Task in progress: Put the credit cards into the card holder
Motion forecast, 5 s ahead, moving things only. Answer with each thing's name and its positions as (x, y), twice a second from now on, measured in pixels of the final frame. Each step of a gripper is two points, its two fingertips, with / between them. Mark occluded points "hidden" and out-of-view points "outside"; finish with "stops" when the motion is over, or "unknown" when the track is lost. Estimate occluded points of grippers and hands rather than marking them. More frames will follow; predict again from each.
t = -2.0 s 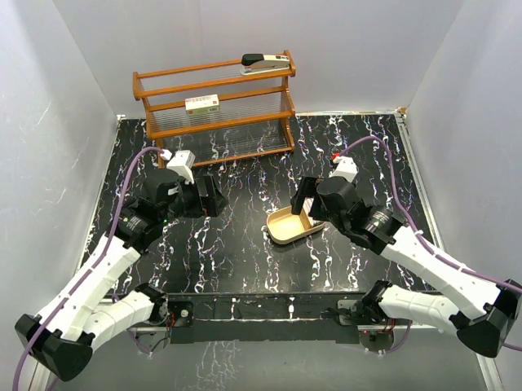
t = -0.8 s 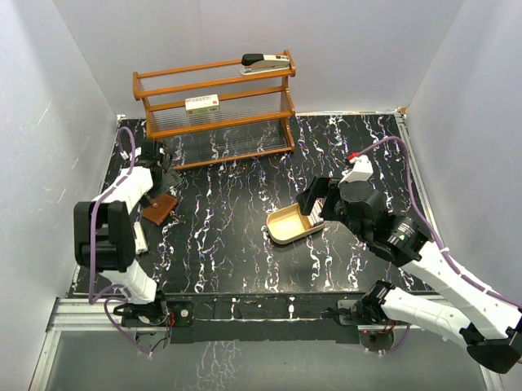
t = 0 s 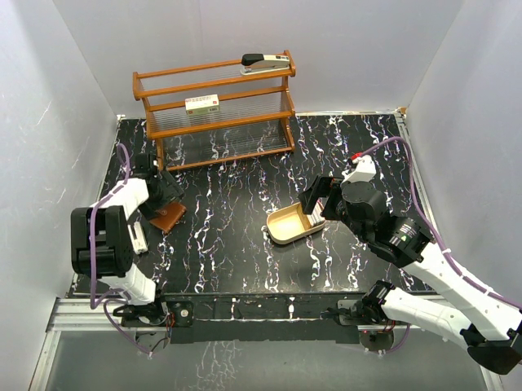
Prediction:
brown leather card holder: (167, 215) (200, 230) (218, 236) (222, 236) (227, 236) (229, 235) (229, 235) (228, 236) (226, 236) (231, 234) (238, 237)
robot's left gripper: (159, 215)/(180, 199) (191, 229)/(211, 214) (204, 228)/(226, 218) (200, 239)/(220, 235) (220, 252)/(229, 248) (195, 213)/(216, 208) (166, 206)/(193, 202) (169, 213)/(195, 209) (196, 232)/(214, 226) (214, 237)/(229, 231) (225, 240)/(235, 236)
robot's right gripper: (300, 194)/(331, 197) (301, 194)/(332, 197) (301, 195)/(331, 200) (297, 200)/(326, 205) (281, 211)/(302, 215) (255, 226)/(265, 227) (233, 234)/(242, 234) (234, 239)/(244, 238) (236, 238)/(238, 238) (241, 233)/(243, 232) (245, 235)/(247, 235)

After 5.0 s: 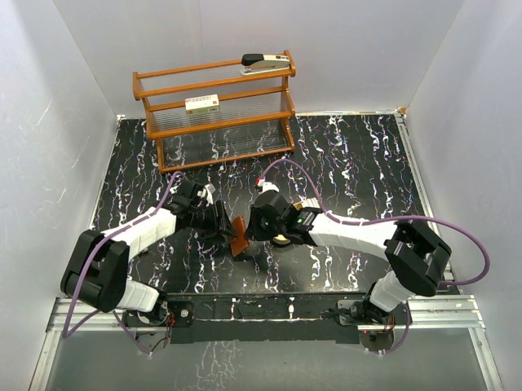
brown leather card holder: (238, 236) (237, 243) (232, 248) (232, 248) (231, 248) (232, 247) (245, 242) stops
robot's left gripper: (225, 240)/(236, 235) (226, 243)/(229, 242) (226, 244)/(227, 244) (216, 243)/(221, 242) (215, 254)/(218, 253) (217, 254)/(221, 252) (227, 239)/(238, 233) (235, 246)/(245, 239) (235, 252)/(241, 248) (234, 245)/(243, 239) (233, 247)/(238, 245)
robot's right gripper: (245, 235)/(247, 235) (246, 234)/(248, 234) (243, 238)/(249, 238) (239, 250)/(247, 250) (234, 249)/(243, 248) (238, 247)/(240, 247) (250, 242)/(253, 242) stops

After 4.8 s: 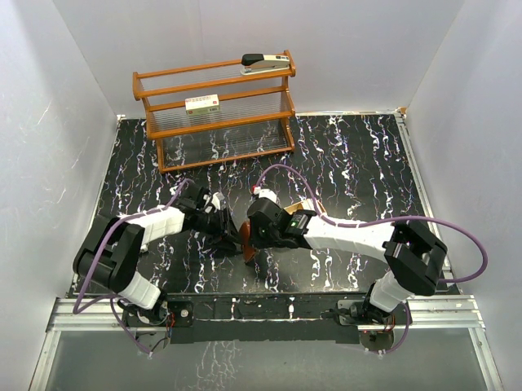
brown leather card holder: (247, 241) (246, 241) (245, 244) (245, 236) (243, 231) (242, 233) (241, 234) (240, 234) (234, 240) (235, 244) (240, 246)
robot's left gripper: (235, 247)/(242, 243) (230, 248)/(232, 247) (227, 246)/(228, 245) (234, 231)/(235, 231) (233, 233)/(234, 233) (231, 235)/(232, 234) (230, 236)/(231, 235) (230, 236)/(231, 235) (205, 231)/(206, 230) (203, 238)/(216, 227) (208, 246)/(220, 234)
robot's right gripper: (250, 242)/(252, 242) (248, 241)/(251, 241) (252, 241)/(264, 239) (241, 240)/(258, 236) (248, 236)/(257, 234) (250, 233)/(252, 233) (249, 229)/(255, 227) (243, 235)/(248, 231) (247, 236)/(248, 235) (252, 243)/(254, 243) (258, 247)/(260, 247)

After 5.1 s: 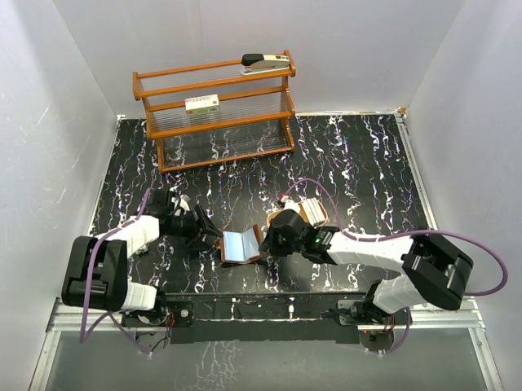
robot's left gripper: (210, 247)/(222, 235) (222, 244)/(228, 236) (226, 239)/(227, 238) (225, 234)/(225, 233) (223, 237)/(225, 236) (224, 238)/(225, 237) (224, 239)/(225, 238) (225, 239)/(226, 239) (225, 240)/(226, 239) (225, 242)/(227, 240) (224, 245)/(229, 240)
robot's right gripper: (260, 248)/(262, 248) (260, 247)/(261, 247) (260, 250)/(265, 250) (250, 234)/(259, 234) (232, 251)/(248, 249) (226, 252)/(242, 251) (228, 251)/(239, 250) (228, 250)/(242, 249) (229, 251)/(243, 250) (233, 253)/(242, 253) (233, 253)/(242, 253)

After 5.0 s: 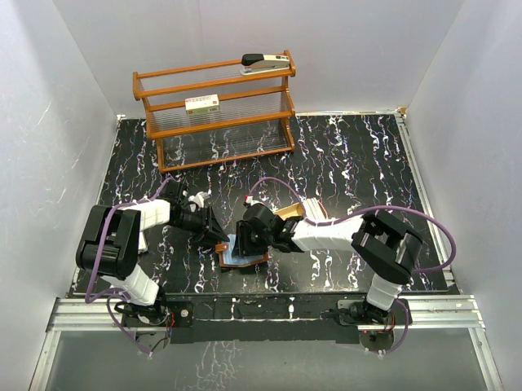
robot's right gripper: (233, 253)/(242, 253) (238, 252)/(247, 252) (256, 244)/(267, 243) (244, 242)/(254, 241) (235, 251)/(242, 251) (237, 251)/(243, 250) (258, 223)/(269, 220) (301, 207)/(317, 203) (303, 212)/(321, 206) (305, 211)/(321, 206) (311, 209)/(318, 206)

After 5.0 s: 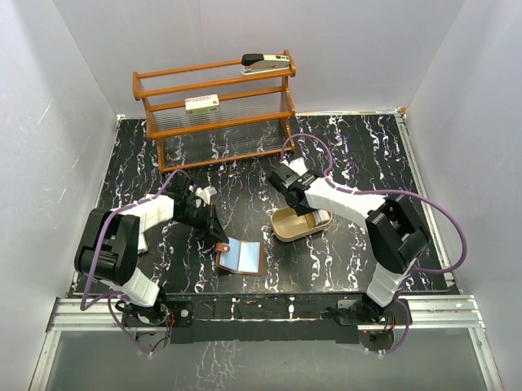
gold credit card: (310, 218) (312, 217) (312, 216) (311, 215) (284, 220) (259, 242) (259, 252) (258, 249) (252, 248) (249, 249) (247, 249)
robot's right gripper: (310, 209)/(318, 206) (313, 208)/(317, 206) (312, 204)/(314, 203) (306, 203)/(308, 203) (282, 208)/(284, 208) (257, 239)/(259, 239) (259, 245)/(261, 245) (257, 242)/(259, 242) (253, 242)/(255, 242) stops

